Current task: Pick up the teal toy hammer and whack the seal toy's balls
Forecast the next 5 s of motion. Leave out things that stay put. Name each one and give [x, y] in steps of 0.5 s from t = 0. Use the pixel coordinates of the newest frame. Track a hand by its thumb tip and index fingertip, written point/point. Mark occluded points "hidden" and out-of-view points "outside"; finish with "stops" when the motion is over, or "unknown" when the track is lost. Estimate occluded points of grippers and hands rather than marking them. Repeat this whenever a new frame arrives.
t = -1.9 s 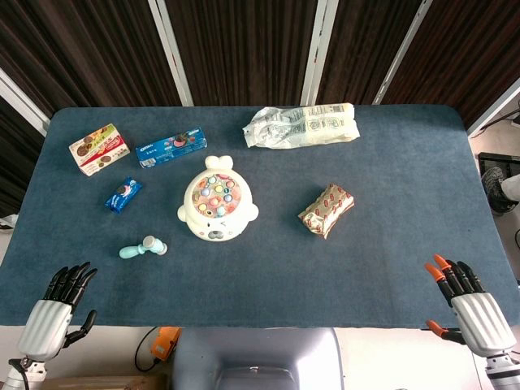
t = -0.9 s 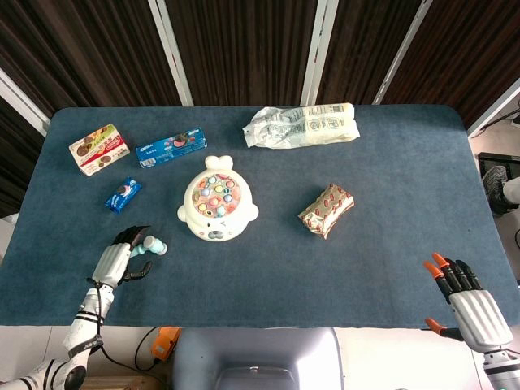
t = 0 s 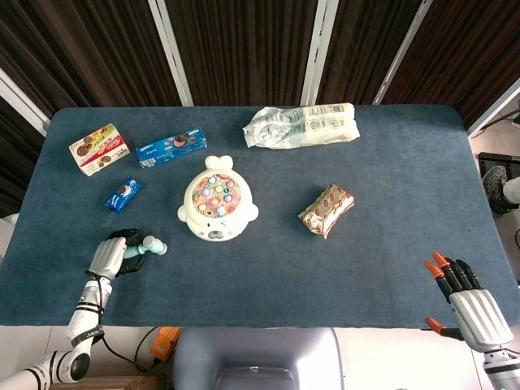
teal toy hammer: [144, 248] [144, 246] [144, 247] [143, 248] [141, 249] [139, 243] [136, 238] [144, 229] [172, 210] [194, 197] [201, 196]
left robot hand: [143, 253]/[145, 236] [144, 253]/[145, 235] [145, 252]/[146, 235] [144, 253]/[145, 238] [142, 253]/[145, 241] [139, 247]/[139, 234] [136, 242]/[133, 228] [144, 234]/[139, 220] [173, 214]/[170, 200] [196, 203]/[194, 188] [203, 202]/[202, 187]
right robot hand: [426, 319]/[425, 262] [425, 319]/[424, 262] [425, 319]/[424, 262] [425, 319]/[425, 262] [426, 319]/[425, 262] [425, 319]/[424, 262] [425, 319]/[423, 262] [425, 319]/[423, 262] [429, 315]/[429, 258] [433, 314]/[435, 256] [436, 313]/[438, 256]

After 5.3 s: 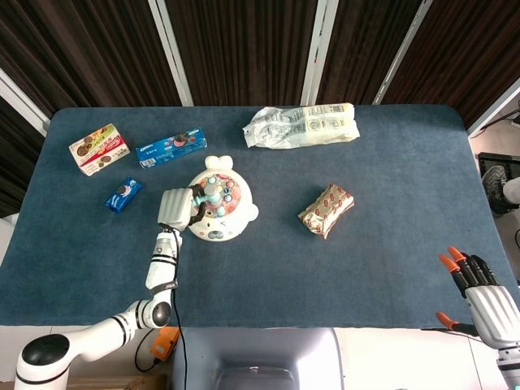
teal toy hammer: [201, 197] [197, 194] [192, 190] [191, 193] [182, 207] [168, 233] [167, 238] [166, 241] [166, 241] [166, 244] [169, 249]
left robot hand: [203, 203]/[202, 188] [200, 198]/[198, 184] [194, 195]/[193, 180] [193, 198]/[192, 183] [184, 212]/[183, 197] [169, 237]/[171, 222] [168, 243]/[170, 229] [168, 246]/[168, 232] [168, 246]/[170, 231] [167, 249]/[171, 227] [170, 254]/[172, 223]

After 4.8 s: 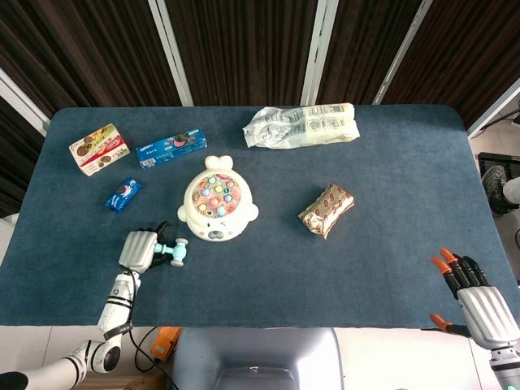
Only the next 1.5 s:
left robot hand: [167, 255]/[171, 223] [175, 252]/[172, 223] [175, 248]/[170, 224] [171, 249]/[168, 221]

